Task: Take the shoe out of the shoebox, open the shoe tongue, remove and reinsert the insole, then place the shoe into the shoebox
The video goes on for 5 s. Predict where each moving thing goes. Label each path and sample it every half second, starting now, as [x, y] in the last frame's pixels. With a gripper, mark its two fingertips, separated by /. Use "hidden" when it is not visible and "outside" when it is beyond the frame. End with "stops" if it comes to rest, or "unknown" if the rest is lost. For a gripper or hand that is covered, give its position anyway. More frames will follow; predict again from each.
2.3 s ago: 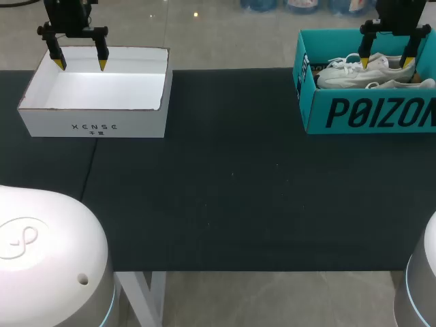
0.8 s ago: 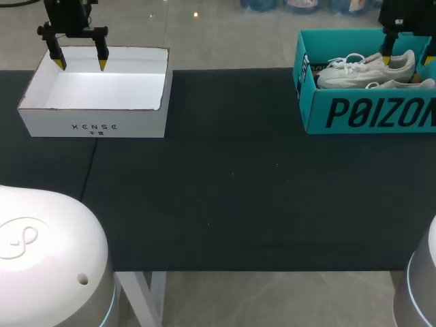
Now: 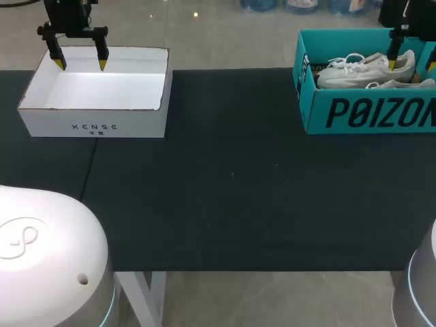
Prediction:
white sneaker: [378, 99] [378, 99] [378, 99] [378, 99] [380, 99] [381, 99] [378, 96] [379, 85] [387, 57] [391, 56] [373, 85]
right gripper: [392, 70]/[429, 72] [392, 70]/[429, 72] [397, 73]/[432, 75] [408, 78]/[435, 80] [415, 84]/[435, 87] [415, 90]/[435, 92] [423, 88]/[432, 90] [429, 77]/[433, 78] [435, 52]/[435, 53] [435, 50]/[435, 51] [429, 70]/[433, 72]

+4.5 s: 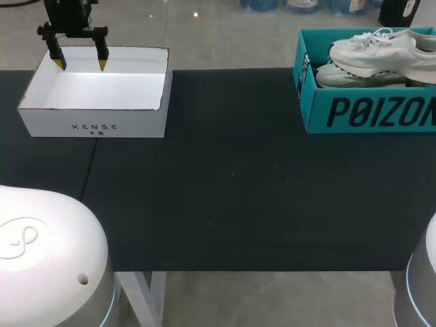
white sneaker: [391, 56] [373, 85] [344, 116] [312, 146] [280, 177] [270, 179] [269, 183] stops
right gripper: [435, 50]/[435, 51] [429, 70]/[433, 72] [402, 100]/[407, 101] [370, 132]/[376, 132] [339, 163]/[345, 163] [327, 166]/[333, 166] [318, 169]/[333, 167] [323, 164]/[337, 170] [331, 157]/[342, 174] [340, 149]/[346, 178] [350, 150]/[364, 180]

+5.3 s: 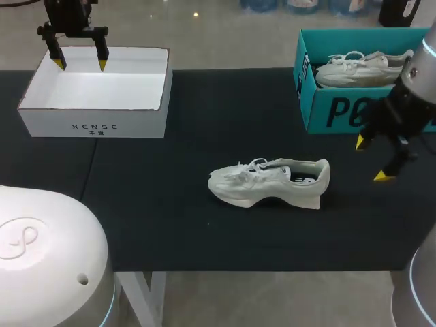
right gripper: [356, 150]/[374, 181] [358, 150]/[375, 180] [354, 152]/[373, 182] [356, 159]/[373, 190] [355, 160]/[369, 192] [354, 160]/[365, 191] [339, 162]/[349, 193] [325, 163]/[334, 194] [318, 163]/[325, 194] [316, 170]/[321, 200] [314, 174]/[317, 204]

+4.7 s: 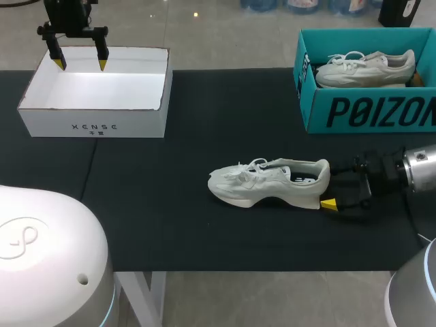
left gripper: [64, 69]/[102, 70] [64, 69]/[102, 70] [64, 69]/[102, 70] [64, 69]/[102, 70] [64, 69]/[102, 70] [64, 69]/[102, 70] [71, 73]/[109, 74] [88, 82]/[127, 82] [122, 102]/[162, 101] [146, 118]/[187, 121] [187, 127]/[226, 135]
right gripper: [316, 172]/[320, 203] [313, 176]/[314, 204] [311, 175]/[312, 203] [309, 175]/[310, 201] stops

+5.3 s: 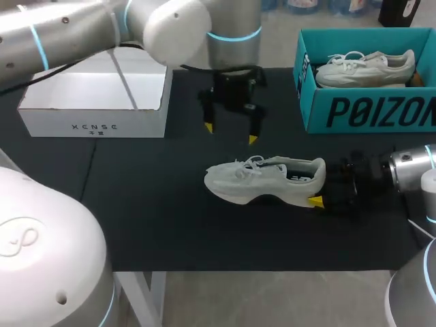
left gripper: [212, 133]/[249, 144] [251, 149]/[287, 163] [256, 158]/[292, 172] [257, 163]/[287, 174] [257, 168]/[281, 177] [260, 167]/[270, 171] [247, 162]/[251, 163] [237, 160]/[241, 161] [234, 159]/[238, 160] [232, 158]/[237, 159] [229, 156]/[241, 155]

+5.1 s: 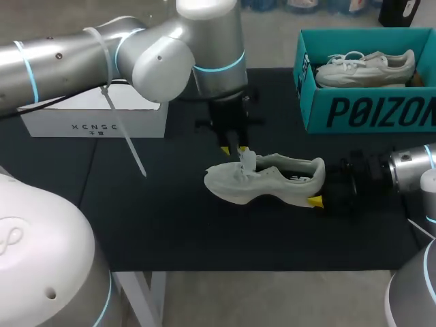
left gripper: [229, 155]/[242, 155] [219, 127]/[251, 142] [220, 126]/[251, 144] [221, 123]/[245, 146] [226, 121]/[233, 149] [248, 127]/[239, 146] [267, 146]/[264, 156] [278, 160]/[277, 167] [280, 171]/[279, 177] [280, 181]/[279, 187] [279, 185]/[277, 191]

